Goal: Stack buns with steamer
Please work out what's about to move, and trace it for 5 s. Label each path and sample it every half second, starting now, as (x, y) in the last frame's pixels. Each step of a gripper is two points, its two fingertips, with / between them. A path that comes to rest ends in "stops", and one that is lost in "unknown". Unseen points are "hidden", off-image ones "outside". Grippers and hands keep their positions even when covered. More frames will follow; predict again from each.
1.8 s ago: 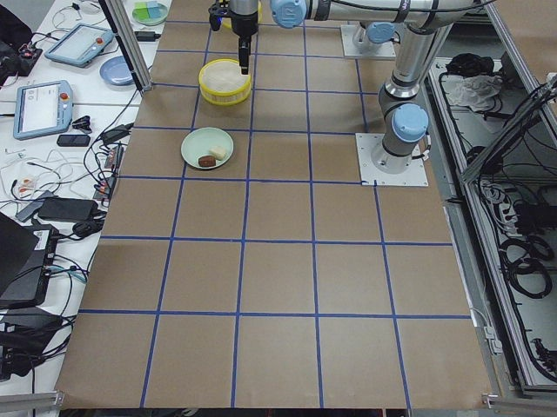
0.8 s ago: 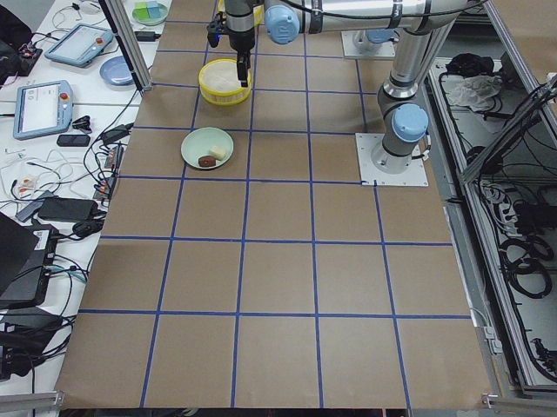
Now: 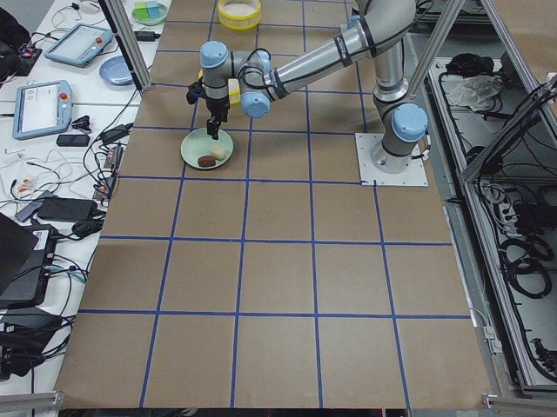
white bun: (218, 152) (214, 146) (211, 140) (207, 133) (212, 117) (217, 99) (221, 84) (221, 85) hidden hidden hidden
yellow steamer tier: (239, 12) (239, 12) (239, 12) (239, 12) (239, 12) (239, 12) (239, 12) (239, 9) (231, 16) (222, 23) (219, 40)
robot's left gripper: (217, 138)/(225, 122) (215, 151)/(222, 137) (219, 154)/(222, 150) (210, 132)/(210, 131) (205, 86)/(205, 85) (215, 68)/(215, 66) (222, 76)/(219, 61) (215, 90)/(213, 71) (205, 125)/(209, 109) (207, 152)/(211, 137) (209, 166)/(211, 152)
robot's right gripper: outside outside outside outside outside (240, 3)/outside (241, 2)/(241, 1) outside outside (226, 4)/(226, 3) (227, 25)/(227, 24)

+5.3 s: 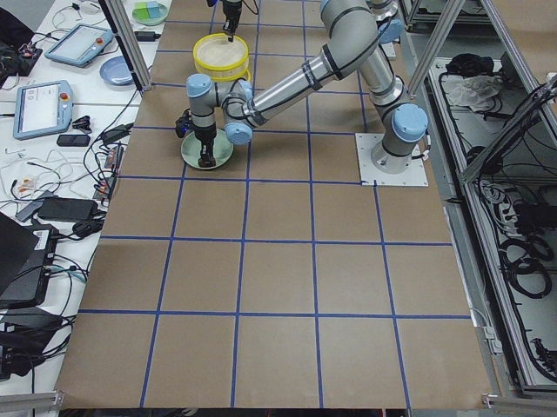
brown bun: (206, 161) (204, 145) (202, 130) (202, 113) (209, 87) (216, 70) (222, 60) (226, 54) stops
yellow steamer tier: (221, 56) (222, 61) (223, 65) stops
robot's left gripper: (209, 167)/(211, 156) (207, 161)/(207, 159) (201, 144)/(201, 142) (205, 114)/(205, 112) (212, 84)/(212, 82) (220, 62)/(219, 61) (222, 58)/(218, 53) (226, 60)/(213, 41) (224, 68)/(213, 48) (225, 87)/(220, 68) (236, 90)/(235, 72)
robot's right gripper: (231, 41)/(232, 40) (233, 49)/(234, 48) (234, 51)/(235, 50) (235, 53)/(236, 52) (235, 53)/(235, 52) (235, 55)/(236, 53) (234, 56)/(237, 53) (228, 46)/(234, 38) (232, 11)/outside outside outside

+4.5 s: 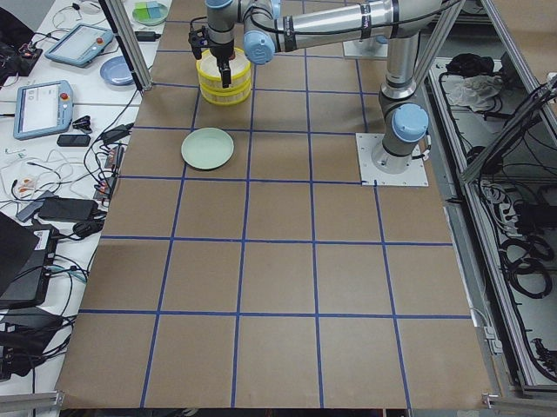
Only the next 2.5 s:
robot's left gripper: (225, 86)/(219, 67) (236, 90)/(234, 72) (245, 81)/(243, 63) stops

